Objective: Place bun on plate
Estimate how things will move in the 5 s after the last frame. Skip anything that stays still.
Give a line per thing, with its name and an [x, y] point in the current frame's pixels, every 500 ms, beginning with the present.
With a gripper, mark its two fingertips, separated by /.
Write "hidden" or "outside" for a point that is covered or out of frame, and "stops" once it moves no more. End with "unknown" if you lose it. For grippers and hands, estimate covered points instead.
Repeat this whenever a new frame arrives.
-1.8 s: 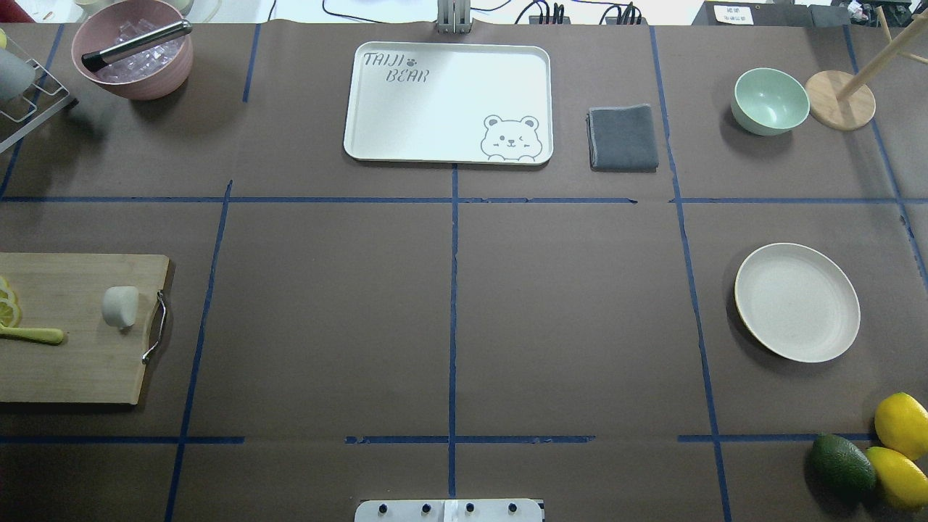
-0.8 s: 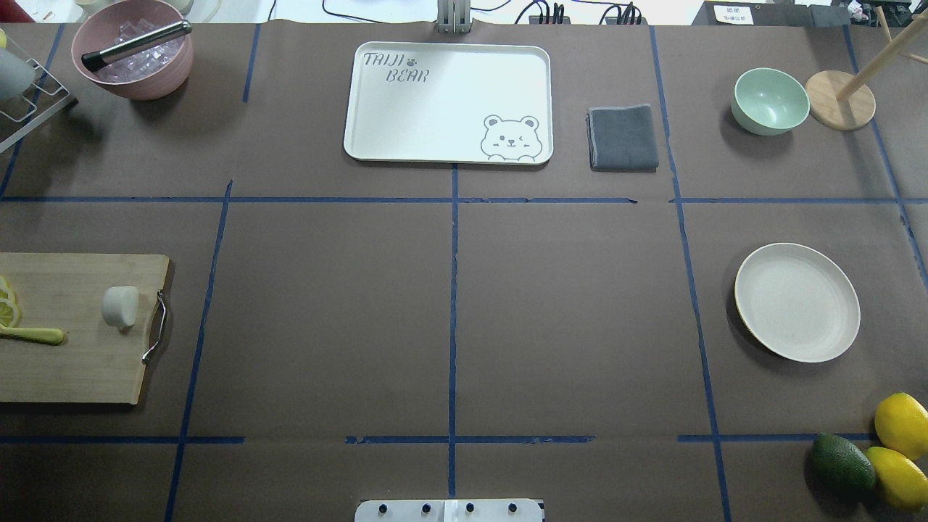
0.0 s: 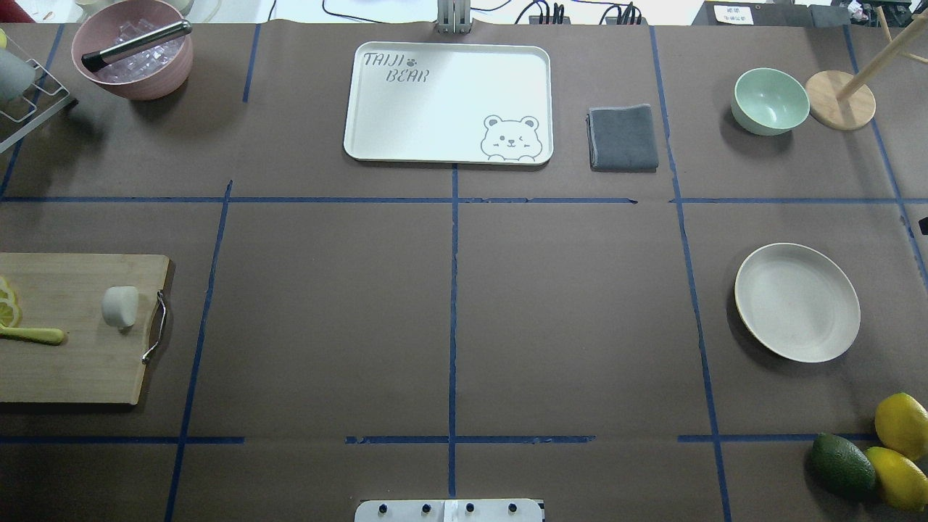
round white plate: [798, 302] [798, 302] [798, 302] [798, 302] [798, 302] [798, 302] [789, 305] [778, 290] [696, 233] [551, 241] [481, 271]
robot's right gripper: [922, 230]/outside [887, 259]/outside [849, 276]/[903, 278] [837, 297]/[892, 298] [833, 305]/[885, 305] [832, 307]/[870, 307] [838, 308]/[844, 308] [840, 292]/[843, 292] [762, 234]/[764, 234] [610, 244]/[612, 245] [522, 282]/[524, 282]

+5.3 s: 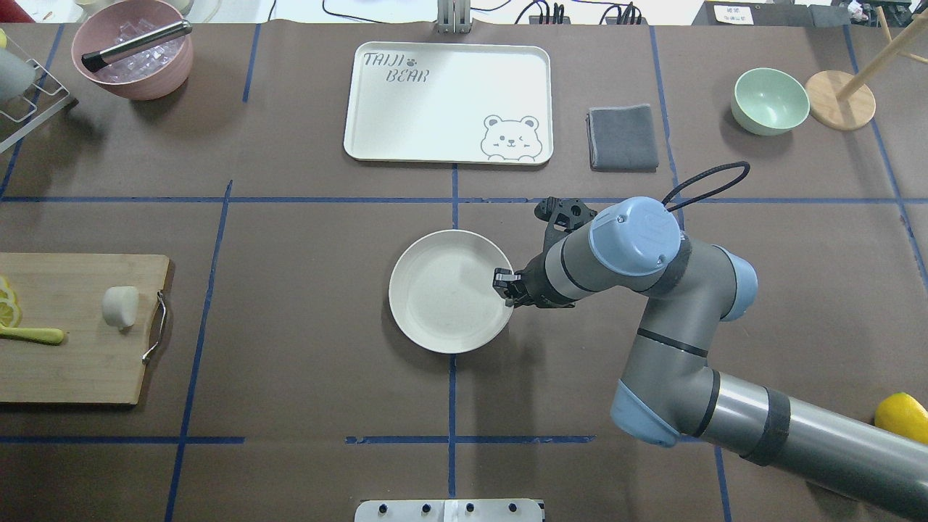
small white bun: [120, 306] [120, 306] [120, 306] [120, 306] [120, 306] [120, 306] [120, 306] [120, 306] [120, 306] [191, 299] [305, 287]
robot's left gripper: outside outside outside [19, 239]/[80, 230] [80, 283]/[140, 276] [85, 306]/[141, 299] [95, 311]/[144, 305] [104, 313]/[131, 310] [110, 312]/[128, 310] [132, 302]/[151, 299] [249, 279]/[268, 275]
robot's right gripper: [510, 300]/[512, 301] [502, 302]/[519, 306] [498, 278]/[539, 290] [522, 246]/[575, 263] [564, 229]/[622, 236] [583, 223]/[642, 228] [603, 224]/[663, 228] [606, 223]/[665, 228] [608, 221]/[668, 226] [658, 209]/[718, 213] [821, 199]/[881, 193]

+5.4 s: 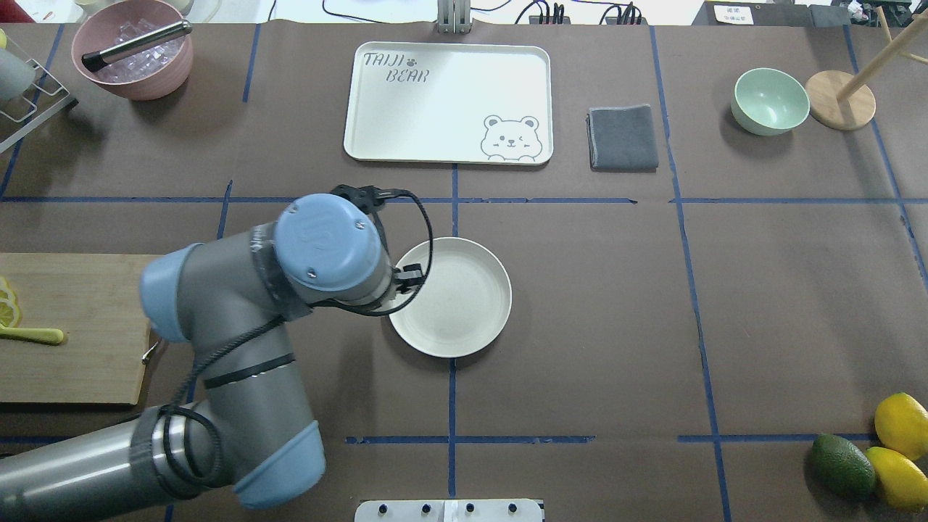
small white bun: [407, 277] hidden hidden hidden [447, 300] stops
robot's left gripper: [368, 297]/[387, 294] [429, 306]/[447, 302] [438, 304]/[458, 301] [429, 305]/[468, 299] [391, 282]/[450, 280] [264, 240]/[329, 245] [103, 191]/[172, 203] outside outside outside outside

